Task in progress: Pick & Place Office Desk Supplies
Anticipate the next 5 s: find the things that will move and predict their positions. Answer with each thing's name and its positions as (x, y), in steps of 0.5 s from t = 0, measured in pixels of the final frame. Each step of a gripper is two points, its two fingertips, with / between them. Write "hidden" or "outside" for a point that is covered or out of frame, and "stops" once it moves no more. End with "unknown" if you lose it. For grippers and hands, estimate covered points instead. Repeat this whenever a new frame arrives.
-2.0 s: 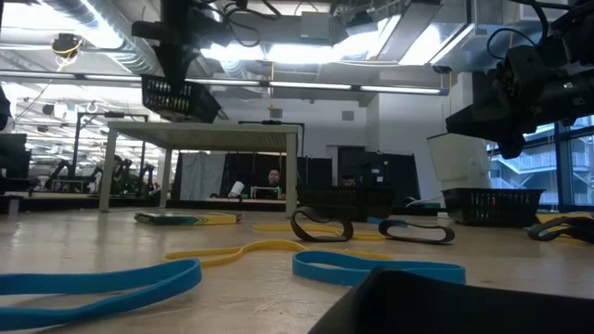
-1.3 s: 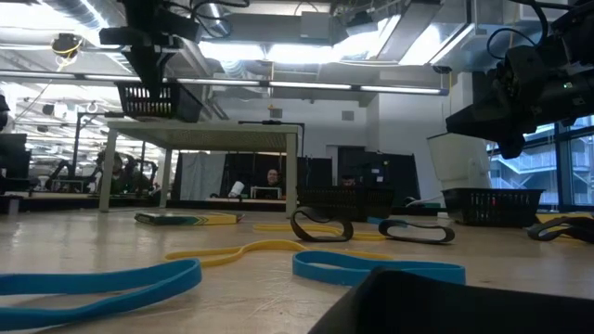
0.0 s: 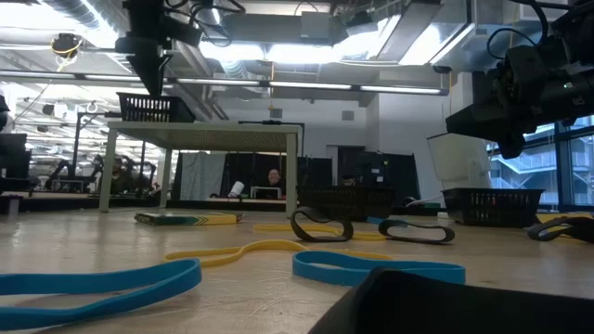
robot's left gripper: (158, 96)/(156, 98) (205, 70)/(205, 68) (238, 67)/(240, 62) (242, 116)/(239, 118) (227, 138)/(224, 142) (176, 131)/(165, 131) (86, 127)/(74, 118) outside outside outside outside

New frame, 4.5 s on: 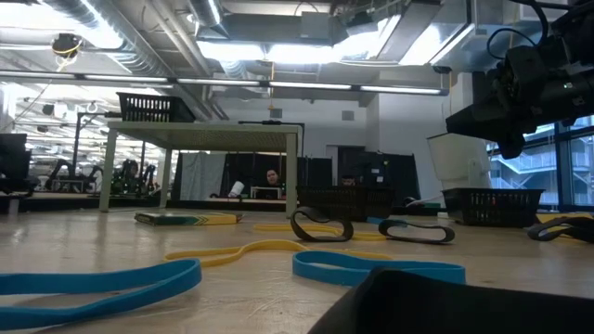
blue rubber band: hidden hidden (93, 151) (251, 91) (363, 33) (388, 50) hidden (414, 9) (409, 11) (406, 21) (402, 31)
robot's left gripper: outside outside (197, 94)/(197, 94) (322, 57)/(322, 57) (361, 36)/(361, 36) (397, 27)/(397, 27) outside outside outside (407, 2)/(408, 2) (401, 12)/(402, 12)
robot's right gripper: (445, 124)/(446, 130) (445, 124)/(446, 130) (445, 124)/(446, 130) (445, 123)/(445, 129) (443, 116)/(444, 124) (491, 10)/(478, 21) outside outside/(419, 9) outside/(398, 3) outside/(393, 5) (391, 9)/(390, 10)

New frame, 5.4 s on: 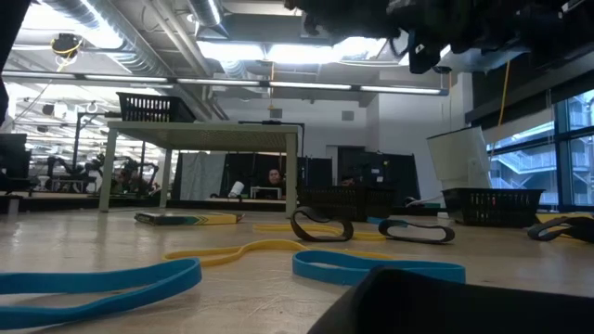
blue rubber band: (399, 39) (410, 92) (448, 136) (478, 168) hidden hidden hidden hidden hidden hidden hidden
robot's left gripper: (391, 36)/(396, 36) (364, 55)/(379, 56) (354, 76)/(368, 77) (354, 76)/(368, 77) (353, 76)/(367, 78) (351, 79)/(365, 81) (343, 80)/(356, 84) (342, 80)/(354, 85) (342, 81)/(355, 85) (342, 81)/(355, 85) (338, 86)/(350, 91)
robot's right gripper: (390, 20)/(390, 20) (388, 103)/(388, 103) (423, 134)/(423, 134) (468, 172)/(469, 172) (463, 170)/(471, 171) (466, 144)/(470, 150) (554, 139)/(543, 149) (592, 190)/(561, 193) (577, 218)/(554, 214) (563, 219)/(545, 214) (564, 225)/(545, 221)

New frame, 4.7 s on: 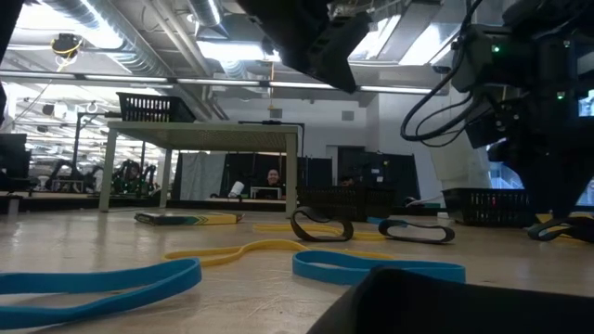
yellow and green crayon box: (569, 225) (569, 225) (569, 225) (510, 191) (451, 162) (394, 149) (341, 140) (338, 179) (339, 181) (342, 180) hidden
black rubber band: (566, 229) (566, 229) (566, 229) (508, 225) (461, 222) (456, 223) (451, 224) stops
robot's left gripper: (339, 85)/(351, 90) (338, 85)/(351, 90) (336, 81)/(348, 87) (321, 58)/(334, 66) (319, 24)/(333, 25) (295, 7)/(307, 5) outside outside outside outside (205, 83)/(213, 82)
robot's right gripper: (561, 219)/(542, 216) (570, 232)/(550, 227) (563, 230)/(562, 230) (526, 183)/(525, 183) (432, 116)/(432, 116) (367, 100)/(367, 100) (349, 117)/(349, 117) (345, 159)/(345, 159) (342, 160)/(347, 158) (349, 145)/(357, 146) (356, 106)/(360, 114)

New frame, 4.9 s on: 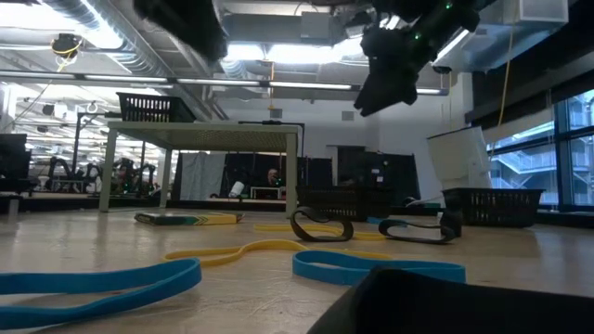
yellow and green crayon box: (188, 219) (192, 219) (195, 219) (207, 220) (215, 220) (216, 221) (219, 221) (226, 221) (234, 221) (239, 221) (242, 221)
yellow rubber band: (321, 232) (321, 232) (321, 232) (321, 232) (321, 232) (321, 232) (322, 232) (325, 232) (328, 232) (331, 232) (333, 232)
robot's left gripper: (218, 62)/(226, 59) (144, 169)/(152, 177) (126, 207)/(135, 216) (150, 219)/(159, 225) (180, 208)/(185, 210) (172, 191)/(180, 197) (179, 215)/(188, 220) (189, 215)/(196, 218) (197, 189)/(206, 194) (203, 200)/(214, 203) (196, 213)/(208, 215)
robot's right gripper: (356, 108)/(361, 116) (352, 97)/(356, 106) (335, 115)/(342, 121) (316, 160)/(325, 163) (294, 151)/(304, 158) (276, 177)/(291, 187) (275, 188)/(291, 194) (268, 182)/(283, 191) (274, 159)/(287, 168) (281, 162)/(292, 170) (281, 162)/(292, 170)

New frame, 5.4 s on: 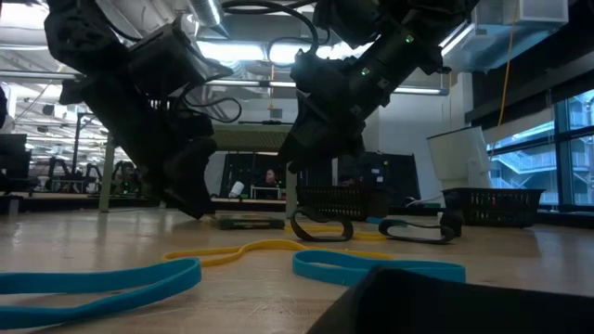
yellow and green crayon box: (245, 222) (252, 222) (265, 223) (271, 224) (269, 224) (267, 224) (267, 223) (267, 223) (275, 215) (285, 199) (291, 176)
yellow rubber band: (335, 232) (338, 232) (345, 232) stops
robot's left gripper: (200, 218)/(211, 218) (213, 224)/(213, 224) (229, 219)/(229, 219) (230, 217)/(230, 217) (235, 213)/(235, 213) (241, 207)/(245, 204) (236, 222)/(249, 215) (241, 224)/(244, 221) (247, 217)/(247, 217) (266, 170)/(266, 170) (274, 139)/(274, 139)
robot's right gripper: (281, 162)/(292, 170) (282, 163)/(293, 171) (299, 182)/(309, 187) (329, 213)/(338, 216) (324, 229)/(336, 228) (321, 228)/(333, 227) (322, 228)/(333, 227) (321, 228)/(332, 227) (328, 223)/(337, 222) (322, 161)/(328, 168) (308, 139)/(313, 154)

